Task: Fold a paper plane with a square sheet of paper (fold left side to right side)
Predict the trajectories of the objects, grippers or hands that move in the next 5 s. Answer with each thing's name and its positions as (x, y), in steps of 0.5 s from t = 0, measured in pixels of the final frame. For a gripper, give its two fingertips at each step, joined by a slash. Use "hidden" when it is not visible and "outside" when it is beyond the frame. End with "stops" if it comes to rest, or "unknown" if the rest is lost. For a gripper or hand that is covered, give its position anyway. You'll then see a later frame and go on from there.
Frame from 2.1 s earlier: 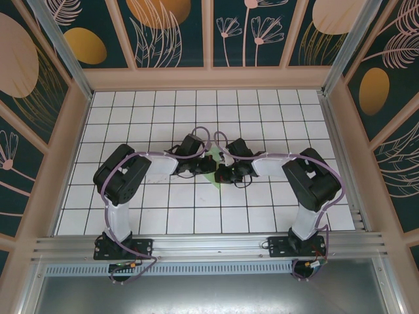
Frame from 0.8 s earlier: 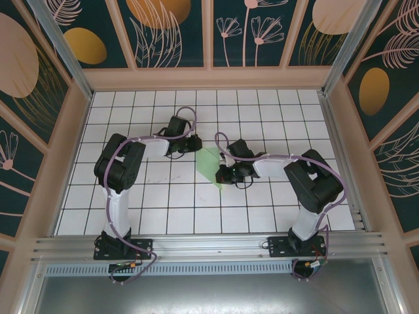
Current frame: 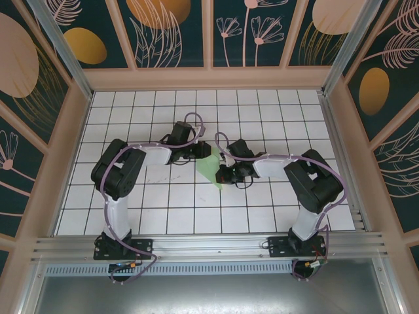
green folded paper: (209, 164) (210, 164) (211, 165) (211, 165) (211, 165) (212, 165) (214, 160) (217, 147) (215, 147) (216, 145) (218, 142)
robot's left gripper: (210, 151)/(211, 151) (209, 152)/(210, 152) (197, 140)/(199, 140) (190, 139)/(196, 138) (196, 161)/(203, 158) (198, 163)/(205, 160) (196, 153)/(205, 149) (202, 136)/(208, 133) (210, 133)/(212, 133) (211, 133)/(211, 133) (212, 124)/(212, 124)
robot's right gripper: (218, 181)/(218, 181) (218, 181)/(218, 181) (218, 181)/(218, 181) (216, 165)/(225, 166) (217, 167)/(224, 167) (215, 166)/(218, 166) (222, 159)/(222, 159) (225, 145)/(225, 145) (222, 147)/(222, 147) (223, 146)/(225, 146) (231, 156)/(238, 155)

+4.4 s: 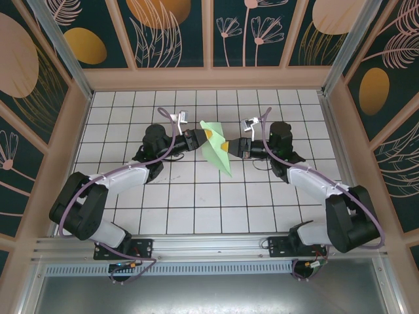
green folded paper: (215, 146) (218, 143) (220, 139) (219, 138) (223, 136) (230, 148) (237, 159) (234, 169) (232, 166) stops
robot's left gripper: (211, 133)/(211, 133) (212, 125)/(212, 125) (214, 124)/(214, 124) (215, 125)/(215, 125) (212, 129)/(216, 128) (172, 122)/(187, 121) (164, 126)/(180, 124) (165, 128)/(182, 125) (194, 152)/(206, 148) (213, 155)/(221, 151) (219, 154)/(219, 154)
robot's right gripper: (222, 146)/(223, 146) (235, 150)/(242, 150) (226, 156)/(229, 156) (227, 146)/(228, 145) (230, 143)/(231, 143) (238, 142)/(240, 142) (236, 165)/(237, 164) (221, 179)/(231, 172) (240, 152)/(254, 153) (249, 152)/(263, 158) (245, 155)/(257, 159)

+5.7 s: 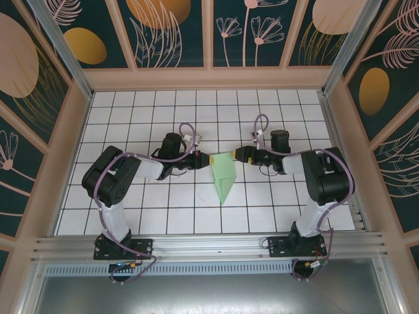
green folded paper: (224, 174) (225, 173) (226, 174) (226, 174) (225, 171) (225, 171) (225, 171) (226, 169) (224, 166) (225, 165) (225, 163)
robot's left gripper: (212, 161)/(212, 161) (213, 159)/(213, 159) (208, 162)/(213, 162) (210, 163)/(219, 168) (222, 176)/(233, 184) (218, 180)/(226, 186) (219, 183)/(223, 186) (223, 183)/(224, 184) (223, 177)/(224, 177) stops
robot's right gripper: (232, 154)/(239, 155) (229, 157)/(232, 158) (232, 157)/(233, 157) (232, 159)/(232, 160) (228, 154)/(228, 154) (228, 155)/(228, 156) (228, 157)/(229, 157) (233, 154)/(235, 155) (248, 145)/(257, 149) (240, 164)/(248, 167) (234, 165)/(241, 169)

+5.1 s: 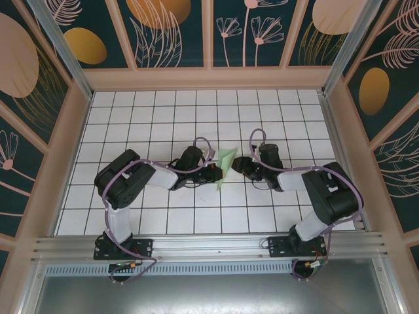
robot's right gripper: (232, 164)/(239, 168) (227, 157)/(233, 161) (227, 159)/(233, 162) (227, 159)/(232, 162) (229, 157)/(235, 161) (222, 155)/(227, 157) (222, 157)/(227, 159) stops

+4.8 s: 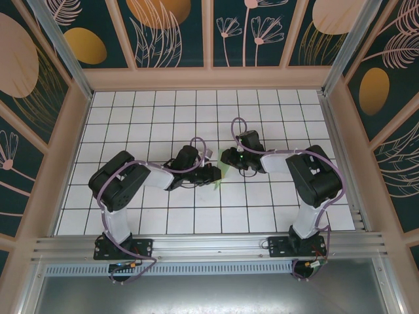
robot's right gripper: (223, 158)/(228, 161) (223, 158)/(228, 161) (224, 158)/(229, 160) (228, 160)/(228, 160) (222, 169)/(223, 169) (224, 167)/(224, 167) (231, 159)/(232, 159) (237, 152)/(237, 152) (247, 142)/(247, 142) (227, 160)/(227, 160) (226, 162)/(226, 162)

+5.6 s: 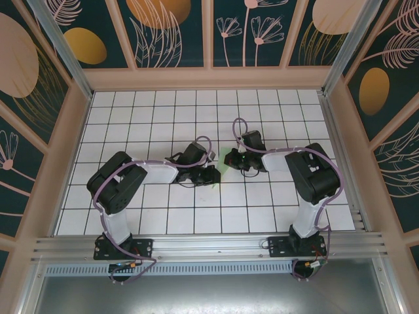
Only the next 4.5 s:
robot's left gripper: (219, 181)/(221, 180) (217, 182)/(219, 182) (216, 183)/(217, 183) (211, 179)/(212, 179) (219, 183)/(220, 183) (217, 184)/(219, 184) (216, 185)/(217, 185) (211, 183)/(212, 183) (222, 172)/(223, 172) (222, 174)/(223, 174)

